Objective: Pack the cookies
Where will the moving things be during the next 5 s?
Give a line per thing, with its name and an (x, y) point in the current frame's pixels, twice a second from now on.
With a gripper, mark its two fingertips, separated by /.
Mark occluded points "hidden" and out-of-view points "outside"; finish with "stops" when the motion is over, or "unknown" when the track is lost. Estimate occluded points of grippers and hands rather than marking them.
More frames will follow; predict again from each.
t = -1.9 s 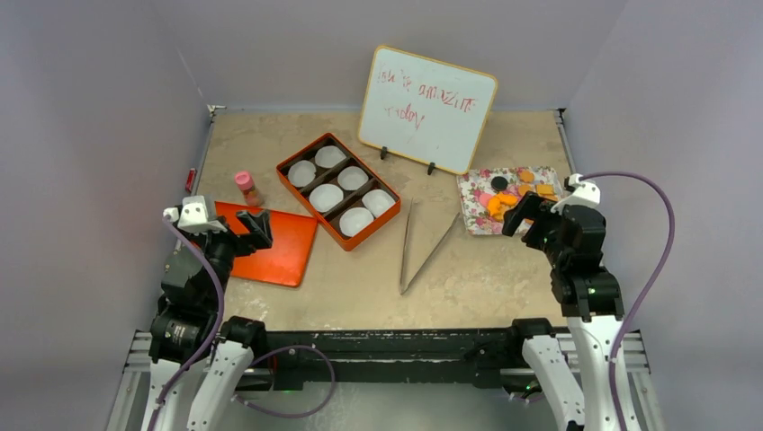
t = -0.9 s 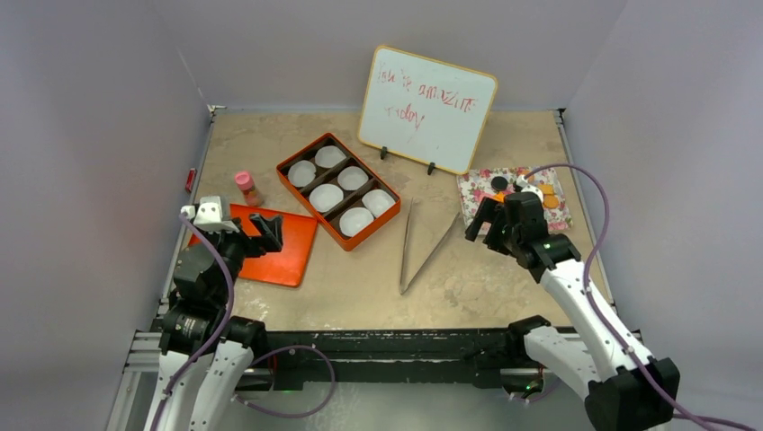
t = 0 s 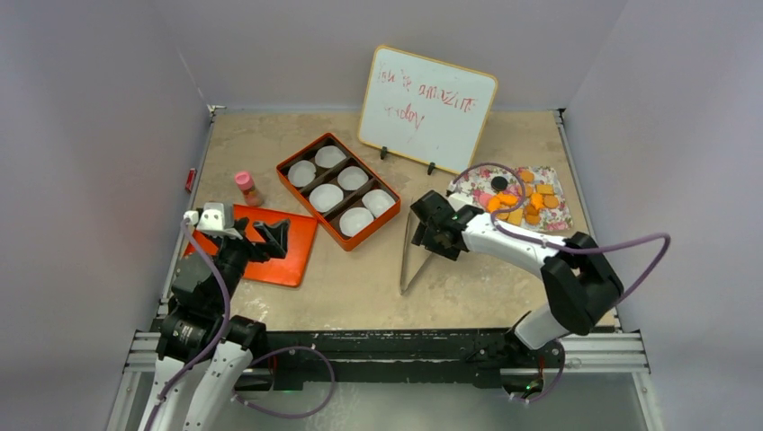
metal tongs: (422, 245) (422, 245) (421, 242) (421, 233) (415, 222) (408, 214) (402, 210) (399, 207) stops
robot's left gripper: (250, 216)/(288, 218) (250, 217)/(288, 219) (259, 219)/(295, 220) (284, 217)/(313, 212) (326, 211)/(345, 202) (353, 206)/(368, 197) (369, 208)/(382, 200) (377, 202)/(385, 196) (382, 196)/(385, 193) (381, 197)/(383, 194) (377, 196)/(379, 192)
robot's right gripper: (421, 242)/(443, 251) (426, 253)/(436, 258) (434, 257)/(434, 257) (437, 245)/(437, 245) (431, 225)/(431, 225) (422, 220)/(422, 220) (416, 216)/(416, 216) (412, 214)/(412, 214) (410, 213)/(410, 213) (398, 213)/(422, 216) (389, 216)/(419, 210)

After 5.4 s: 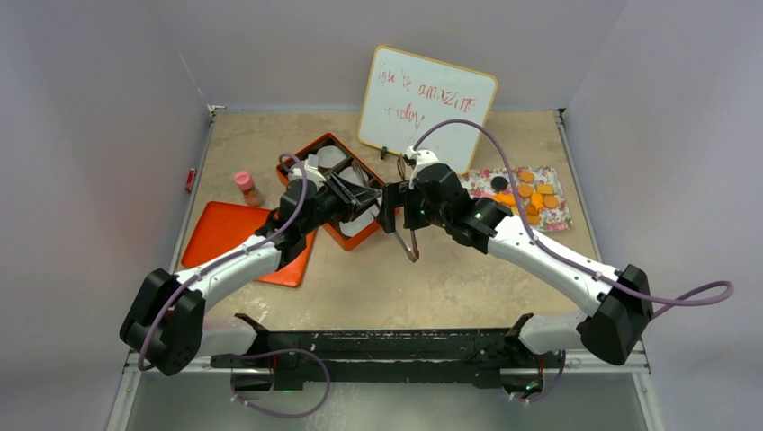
metal tongs: (395, 206) (394, 207) (393, 207) (393, 209) (392, 212) (389, 213) (385, 214) (384, 214) (383, 215) (385, 217) (402, 221)
robot's left gripper: (377, 197)/(379, 192) (377, 197)/(380, 193) (381, 196)/(383, 192) (379, 202)/(384, 195) (376, 205)/(383, 193) (376, 206)/(383, 194) (378, 206)/(383, 197) (379, 202)/(381, 197) (379, 202)/(381, 197) (376, 206)/(379, 198) (332, 213)/(347, 200)
robot's right gripper: (378, 218)/(410, 210) (379, 222)/(410, 214) (379, 219)/(405, 212) (384, 220)/(398, 216) (384, 219)/(393, 216) (382, 218)/(390, 216) (379, 220)/(386, 217) (377, 222)/(384, 219) (374, 226)/(383, 222) (375, 226)/(383, 223) (390, 232)/(400, 228)

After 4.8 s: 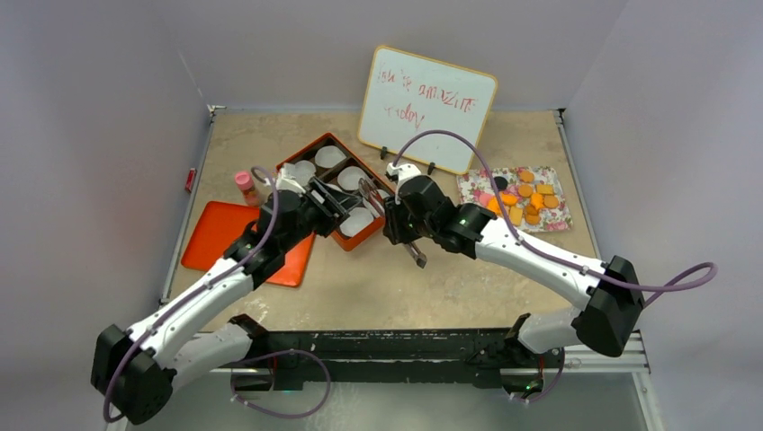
metal tongs: (391, 220) (423, 223) (468, 215) (490, 216) (495, 220) (497, 222) (495, 223) (495, 222) (497, 217) (480, 208) (441, 201)
orange fish-shaped cookie: (495, 204) hidden hidden hidden hidden hidden hidden hidden hidden hidden (428, 173)
robot's left gripper: (348, 211)/(360, 198) (263, 219)/(292, 209) (228, 227)/(262, 215) (238, 224)/(276, 216) (243, 222)/(282, 216) stops
robot's right gripper: (385, 231)/(394, 227) (420, 232)/(433, 229) (462, 226)/(476, 224) (481, 231)/(496, 232) (486, 236)/(502, 238) (488, 235)/(503, 238) (485, 236)/(500, 238) (487, 234)/(499, 236) (490, 229)/(501, 231) (482, 219)/(493, 220) (436, 209)/(446, 207)

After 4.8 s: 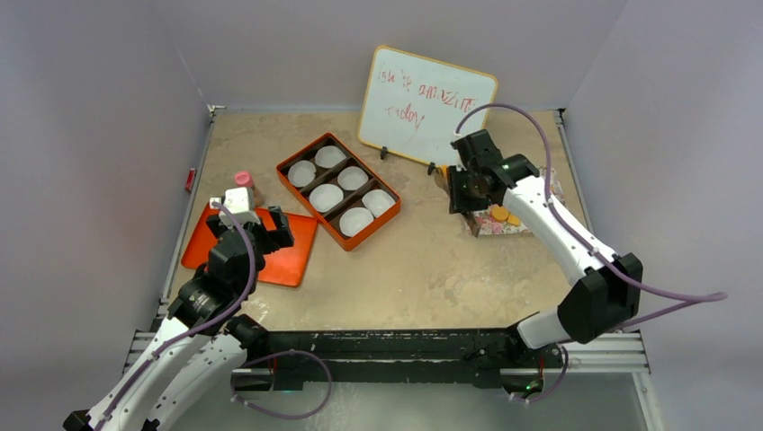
metal tongs: (458, 201) (419, 203) (399, 208) (395, 211) (395, 212) (395, 211) (395, 211) (396, 209) (416, 198) (469, 207) (498, 218)
orange fish-shaped cookie: (446, 173) (403, 177) (381, 188) (376, 195) (378, 198) hidden hidden hidden (381, 204) stops
robot's right gripper: (453, 210)/(464, 209) (410, 213)/(420, 209) (395, 219)/(405, 215) (397, 223)/(406, 218) (397, 223)/(406, 218) (397, 222)/(408, 216) (397, 223)/(410, 216) (398, 222)/(410, 214) (411, 205)/(424, 200) (461, 217)/(476, 216) (486, 233)/(501, 236)

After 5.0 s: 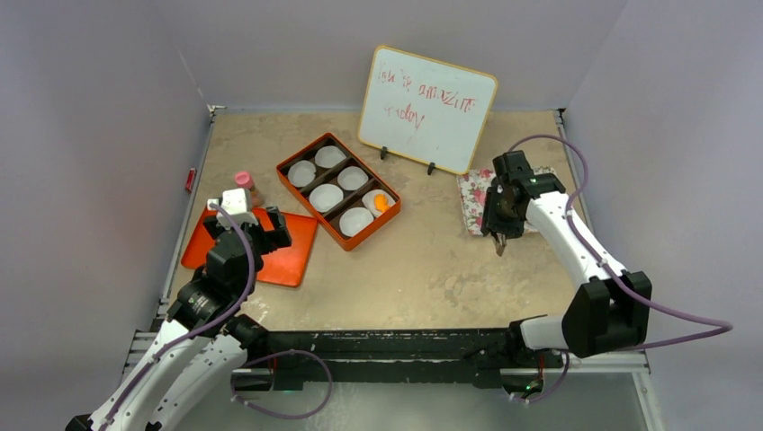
metal tongs: (498, 218) (502, 229) (502, 233) (501, 234) (501, 228) (506, 209) (478, 201) (440, 199) (396, 211) (374, 224) (377, 226)
round golden cookie: hidden hidden hidden hidden hidden hidden (455, 173) (426, 175) (375, 194) (352, 211) (355, 215)
robot's right gripper: (486, 233)/(501, 236) (488, 240)/(503, 244) (488, 244)/(505, 249) (487, 245)/(504, 250) (489, 239)/(502, 242) (493, 227)/(505, 229) (475, 210)/(488, 210) (437, 209)/(449, 207) (393, 222)/(403, 217) (376, 235)/(386, 230) (378, 239)/(388, 233)

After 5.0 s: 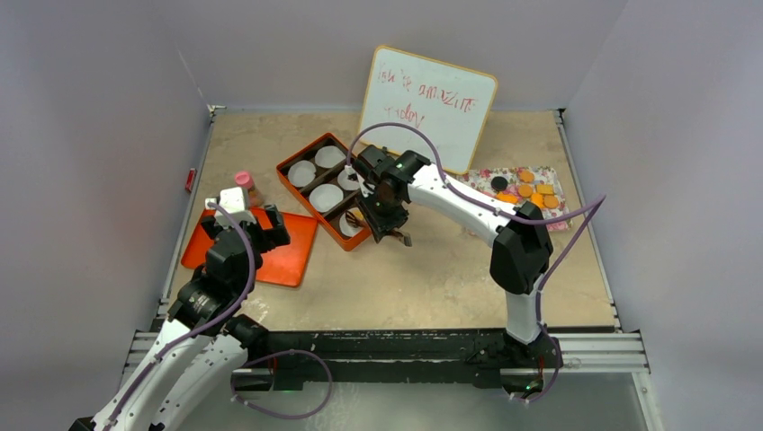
metal tongs: (377, 226) (377, 226) (376, 227) (376, 225) (394, 209) (445, 207) (480, 207) (490, 209) (491, 212) (491, 219) (492, 213)
robot's right gripper: (378, 239)/(388, 233) (379, 238)/(389, 233) (377, 240)/(389, 233) (377, 239)/(391, 230) (390, 218)/(403, 211) (445, 218)/(460, 214) (475, 232)/(491, 231) (480, 231)/(497, 231) (480, 231)/(497, 232) (481, 233)/(496, 233) (482, 226)/(494, 227)

